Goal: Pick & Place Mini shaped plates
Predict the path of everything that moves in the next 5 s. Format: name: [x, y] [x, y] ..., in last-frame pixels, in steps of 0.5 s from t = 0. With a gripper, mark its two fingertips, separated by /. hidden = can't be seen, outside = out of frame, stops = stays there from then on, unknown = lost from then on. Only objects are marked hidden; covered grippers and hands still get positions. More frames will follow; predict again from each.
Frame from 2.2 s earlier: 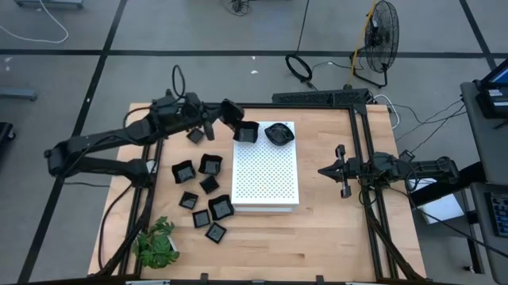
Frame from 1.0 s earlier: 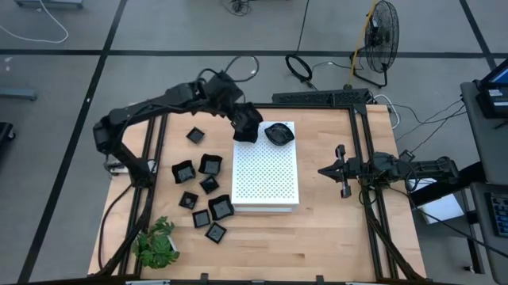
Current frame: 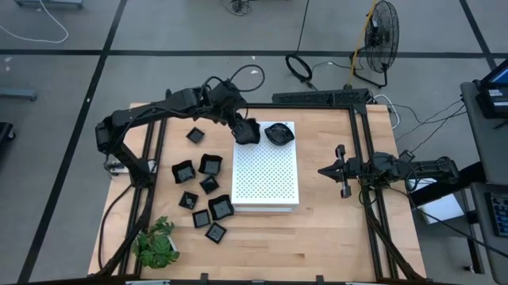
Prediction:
black wavy square plate: [183, 172] [183, 172] [183, 172] [183, 172] [183, 172] [183, 172] [184, 172] [187, 170] [191, 166] [195, 162] [197, 158]
robot's left gripper: [242, 117]/[244, 120] [227, 110]/[229, 114] [183, 147]/[187, 148] [177, 166]/[181, 166] [179, 164]/[183, 164] [185, 165]/[195, 164] [173, 177]/[184, 174] [173, 179]/[185, 177] [180, 163]/[191, 162] [186, 156]/[197, 156] [186, 152]/[197, 154]

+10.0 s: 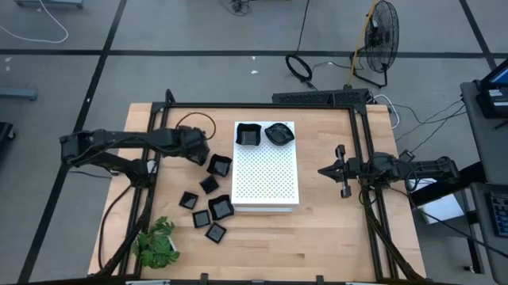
black wavy square plate: [197, 154] [207, 130] [247, 125] [249, 127] [251, 130] [249, 133] stops
robot's left gripper: [189, 148]/[189, 148] [199, 121]/[199, 121] [238, 116]/[238, 116] [245, 119]/[245, 119] [242, 119]/[243, 119] [239, 119]/[244, 121] [232, 117]/[242, 123] [195, 147]/[206, 149] [206, 159]/[215, 160] [209, 161]/[218, 163] [212, 160]/[215, 160]

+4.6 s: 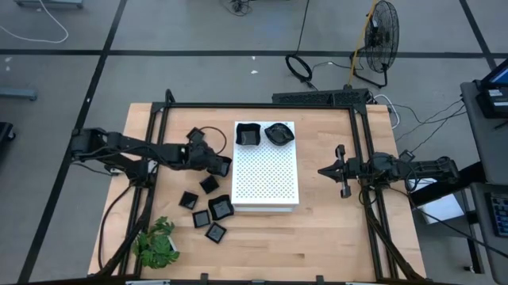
black wavy square plate: [219, 165] [219, 165] [212, 145] [229, 134] [251, 126] [251, 128] [251, 130] [250, 132] stops
robot's left gripper: [208, 161]/[217, 162] [213, 159]/[215, 159] [210, 140]/[211, 140] [207, 110]/[207, 110] [243, 116]/[243, 116] [243, 118]/[244, 118] [241, 118]/[245, 120] [231, 151]/[234, 158] [214, 184]/[218, 191] [208, 200]/[215, 201] [208, 200]/[214, 202]

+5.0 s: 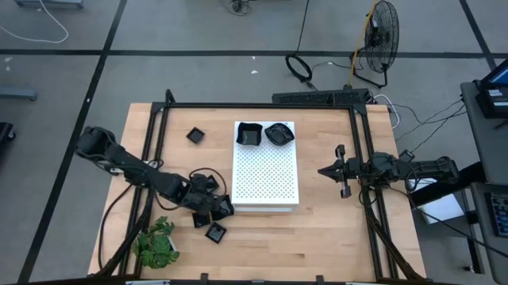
black wavy square plate: [221, 207] [220, 207] [219, 207] [214, 205] [210, 186] [210, 149] [224, 127] [246, 122] [248, 128] [248, 132] [248, 135]
robot's left gripper: [208, 200]/[214, 202] [207, 202]/[213, 204] [206, 201]/[211, 203] [206, 200]/[206, 200] [205, 178]/[206, 178] [198, 136]/[198, 136] [219, 106]/[219, 106] [240, 110]/[240, 110] [243, 116]/[243, 116] [241, 121]/[242, 122] [228, 108]/[230, 110]

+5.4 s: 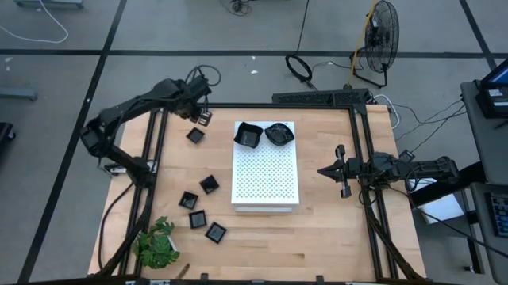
small black square dish: [195, 135] [195, 135] [195, 135] [195, 135] [196, 135] [200, 135] [212, 134] [228, 141] [248, 166] [252, 171] [262, 176]
robot's left gripper: [188, 114]/[194, 117] [185, 130]/[194, 132] [184, 130]/[194, 133] [187, 133]/[196, 136] [190, 135]/[195, 137] [195, 134]/[195, 135] [199, 123]/[199, 123] [225, 137]/[225, 137] [249, 166]/[249, 166] [248, 168]/[248, 168] [258, 171]/[258, 172]

